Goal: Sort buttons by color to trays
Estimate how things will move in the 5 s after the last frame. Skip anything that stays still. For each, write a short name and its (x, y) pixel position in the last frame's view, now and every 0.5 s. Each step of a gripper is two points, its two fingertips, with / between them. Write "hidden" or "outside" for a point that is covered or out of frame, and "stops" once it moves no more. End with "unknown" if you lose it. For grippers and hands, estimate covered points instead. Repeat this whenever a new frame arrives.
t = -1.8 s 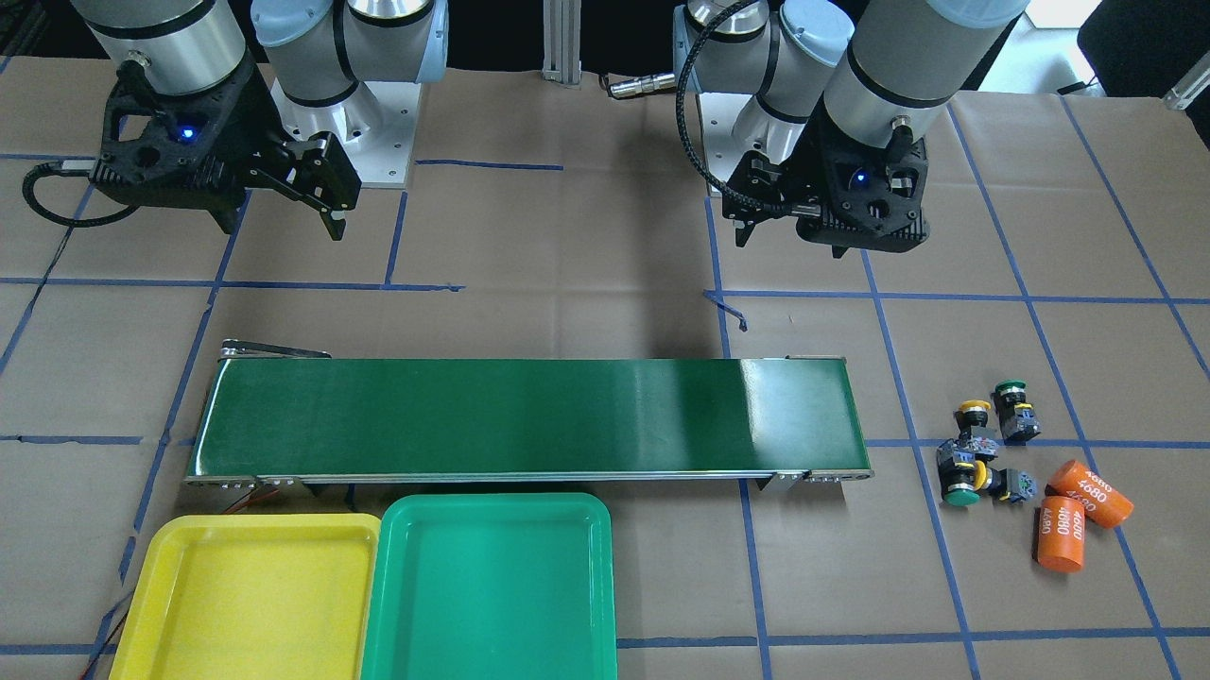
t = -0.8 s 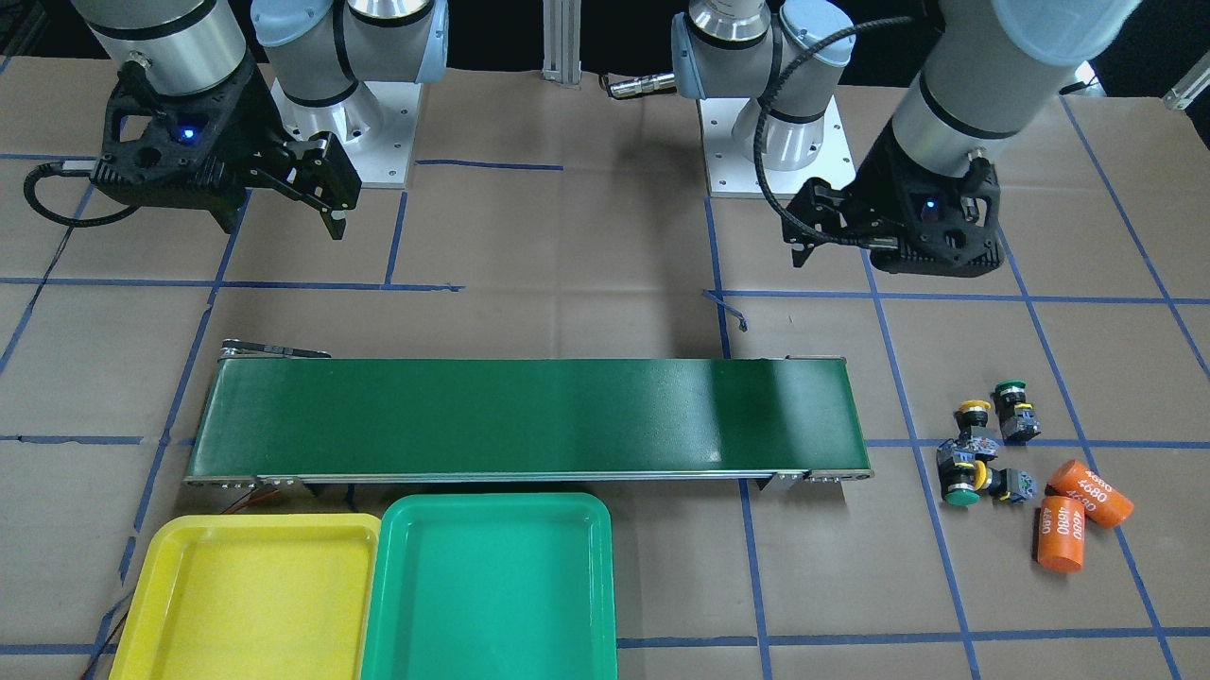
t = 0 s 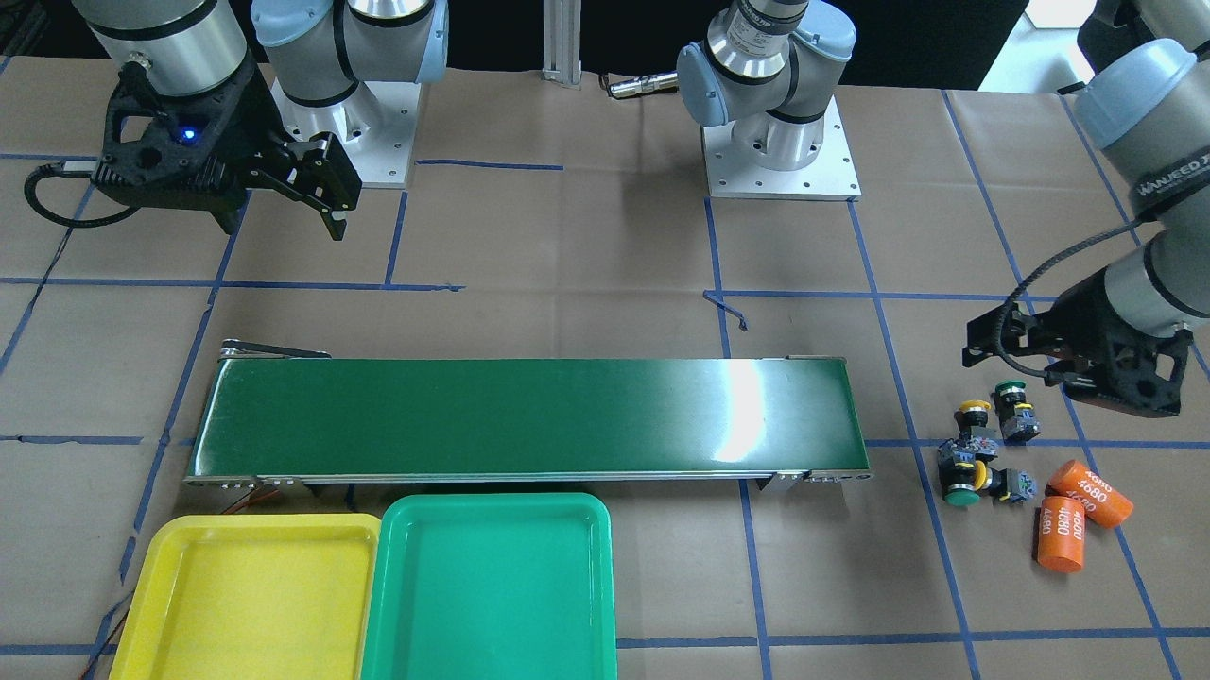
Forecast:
orange cylinder: (1061, 535) (1061, 535) (1061, 535) (1061, 535) (1061, 535) (985, 499) (907, 463) (837, 432) (787, 417) (737, 402) (690, 394)
robot's left gripper: (1037, 379)/(962, 361) (1101, 441)/(1029, 427) (1147, 521)/(1072, 497) (1098, 557)/(1033, 526) (1067, 559)/(1019, 535) (1069, 559)/(1032, 540) (969, 546)/(936, 514) (824, 461)/(810, 423) (769, 449)/(761, 412) (743, 440)/(733, 390) (807, 448)/(773, 382)
robot's right gripper: (337, 234)/(239, 228) (337, 234)/(239, 228) (337, 234)/(239, 228) (337, 234)/(239, 228) (337, 234)/(239, 228) (336, 234)/(239, 228) (341, 231)/(242, 230) (362, 216)/(264, 237) (375, 193)/(304, 250) (372, 202)/(341, 274) (380, 235)/(366, 306)

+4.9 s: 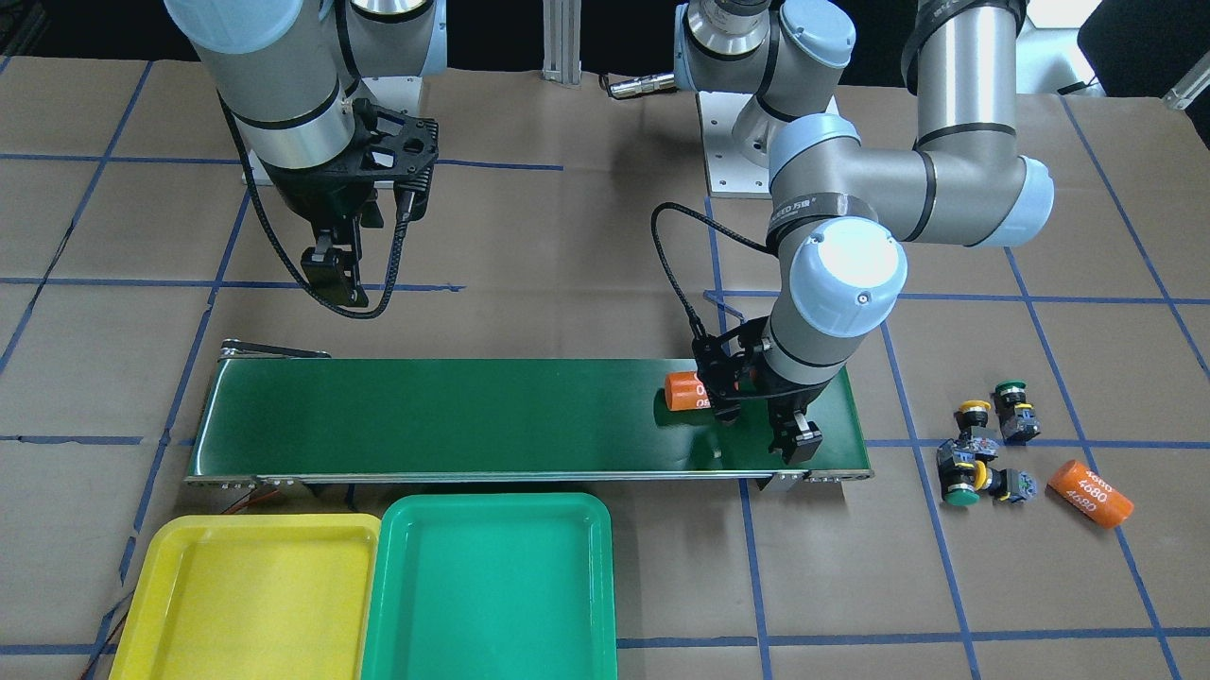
orange cylinder: (700, 391) (661, 404) (623, 417) (579, 409) (535, 401) (492, 402) (449, 403) (405, 404) (363, 404) (321, 404) (277, 406)
orange cylinder: (1091, 493) (1091, 493) (1091, 493) (1091, 493) (1091, 493) (1091, 493) (1091, 491) (1091, 488) (1032, 464) (969, 439) (901, 424)
robot's left gripper: (779, 446)/(753, 379) (898, 461)/(847, 400) (1004, 471)/(946, 416) (1057, 491)/(1014, 424) (1072, 520)/(1057, 450) (1092, 518)/(1092, 453) (1083, 528)/(1088, 467) (1080, 517)/(1083, 473) (1090, 497)/(1084, 462) (997, 464)/(986, 426) (845, 439)/(835, 401)
robot's right gripper: (376, 230)/(360, 302) (399, 238)/(388, 309) (410, 244)/(398, 314) stops

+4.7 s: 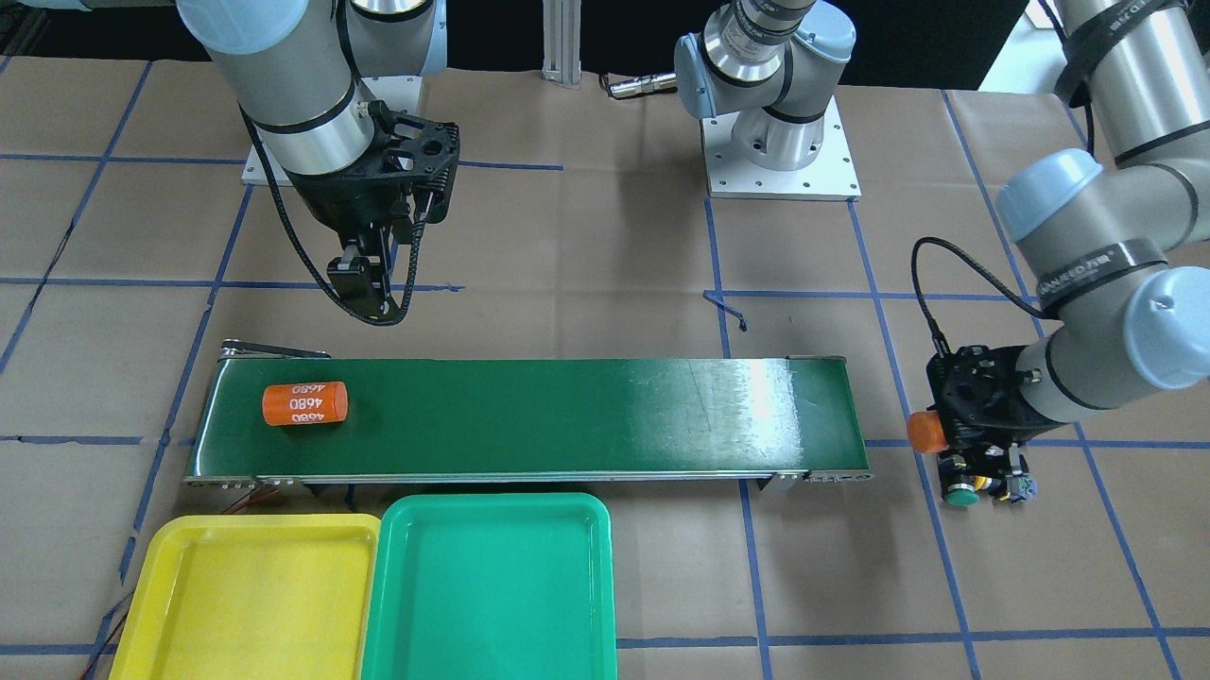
orange cylinder: (304, 404) (258, 407) (212, 410) (173, 414) (150, 422) (128, 430) stops
orange cylinder: (943, 429) (872, 420) (800, 412) (738, 406) (700, 406) (661, 406) (622, 406) (583, 406) (542, 406) (500, 406) (458, 406)
green push button: hidden hidden hidden (1015, 412) (1015, 412) (1015, 412) (1018, 414) (1022, 417) (1019, 421) (970, 424) (840, 418)
robot's left gripper: (935, 452)/(924, 413) (804, 433)/(795, 395) (780, 428)/(769, 388) (862, 439)/(823, 378) (983, 423)/(928, 373) (1051, 421)/(993, 384) (1053, 427)/(998, 395) (1032, 426)/(990, 402) (1034, 427)/(1012, 414) (970, 437)/(951, 416) (824, 432)/(815, 407)

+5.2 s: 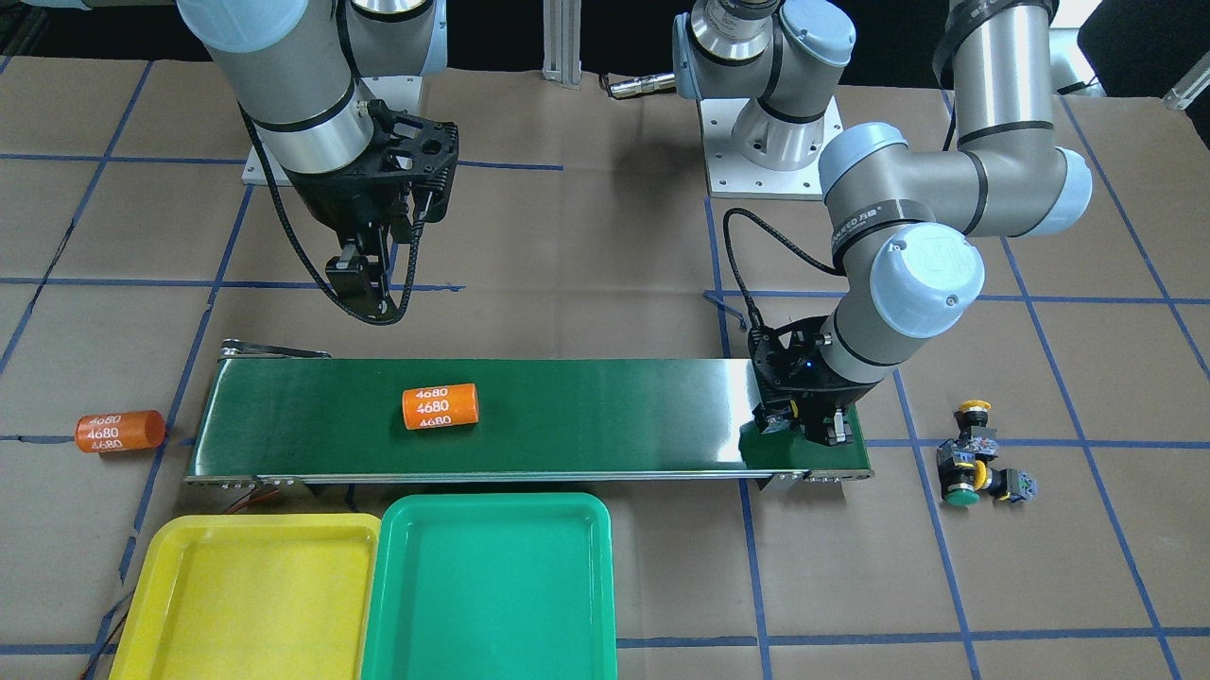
orange cylinder: (441, 406) (396, 406) (352, 406) (307, 406) (263, 407) (219, 407) (185, 417) (177, 450) (170, 482) (164, 506) (164, 506)
green push button: (786, 416) (748, 414) (709, 413) (670, 412) (632, 411) (594, 410) (555, 411) (511, 416) (467, 420) (439, 440) (455, 504)
robot's left gripper: (794, 426)/(787, 400) (795, 428)/(771, 371) (820, 366)/(756, 323) (815, 300)/(732, 282) (822, 267)/(736, 256) (829, 258)/(742, 250) stops
robot's right gripper: (409, 246)/(391, 316) (409, 246)/(391, 316) (409, 246)/(392, 316) (412, 254)/(395, 324) (443, 295)/(430, 365) (511, 346)/(506, 418) (543, 365)/(545, 435) (501, 375)/(505, 440) (456, 411)/(458, 440) (413, 424)/(413, 449) (422, 515)/(420, 544)

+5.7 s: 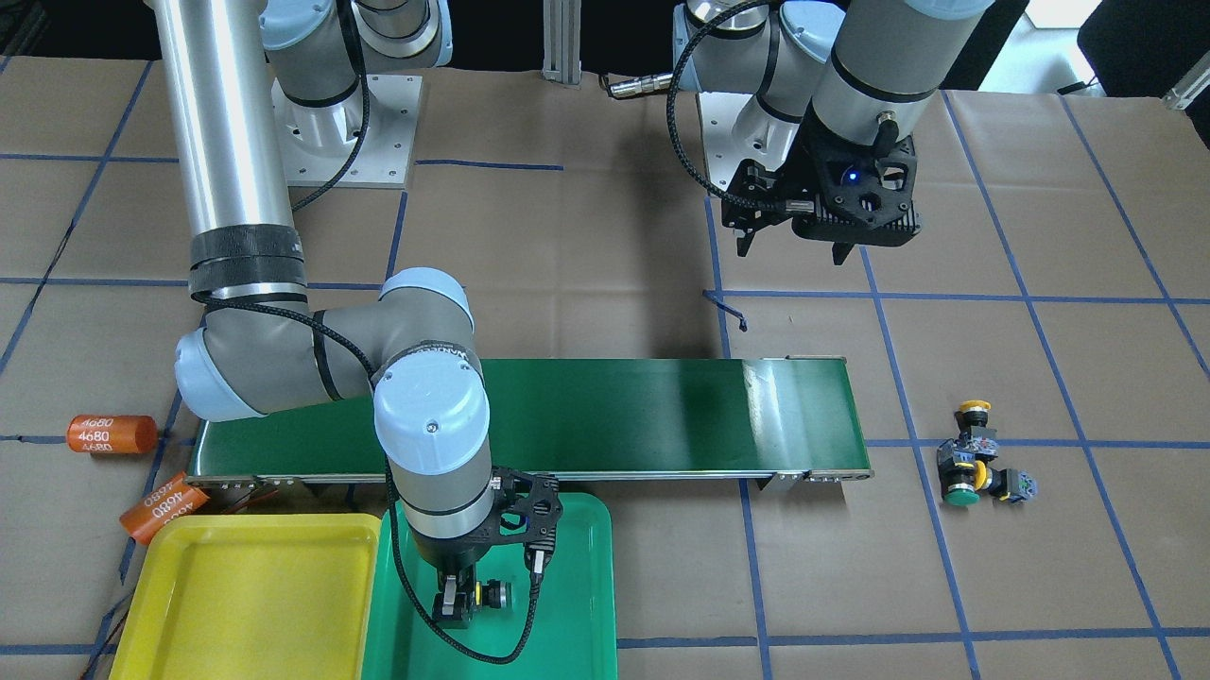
yellow push button: (976, 429) (976, 429) (976, 429) (976, 429) (976, 429) (976, 429) (974, 425) (970, 420) (825, 403) (785, 402) (754, 402)
robot's left gripper: (830, 259)/(743, 251) (864, 273)/(777, 263) (987, 338)/(905, 322) (1054, 403)/(980, 386) (1026, 433)/(962, 417) (991, 431)/(941, 418) (989, 437)/(966, 430) (965, 421)/(942, 406) (844, 414)/(831, 392) (814, 413)/(801, 387) (906, 432)/(855, 377)
robot's right gripper: (469, 558)/(460, 615) (442, 462)/(428, 544) (424, 322)/(413, 399) (432, 299)/(422, 375) stops

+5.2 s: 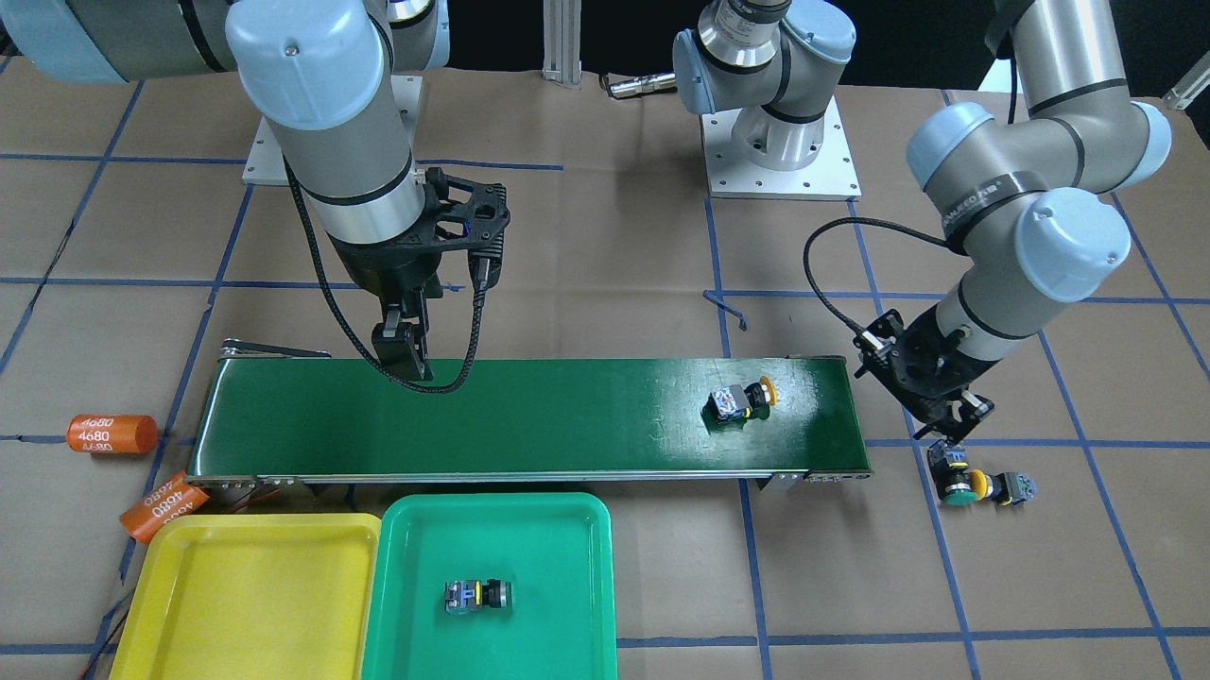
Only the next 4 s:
yellow push button: (741, 402) (705, 402) (659, 402) (610, 402) (573, 402) (536, 401) (495, 408) (400, 434) (297, 526)
green push button: (951, 474) (951, 474) (955, 475) (960, 476) (907, 451) (852, 425) (813, 416) (749, 418) (696, 419)
robot's left gripper: (945, 440)/(881, 395) (974, 453)/(906, 438) (965, 463)/(905, 455) (968, 468)/(934, 463) (964, 461)/(938, 455) (878, 424)/(856, 407) (793, 427)/(785, 403) (802, 442)/(783, 383) (927, 471)/(890, 404)
robot's right gripper: (436, 301)/(427, 377) (462, 326)/(456, 400) (514, 335)/(517, 405) (577, 360)/(583, 426) (571, 367)/(581, 430) (514, 381)/(519, 436) (460, 401)/(461, 431) (369, 422)/(367, 454) (258, 539)/(246, 576)

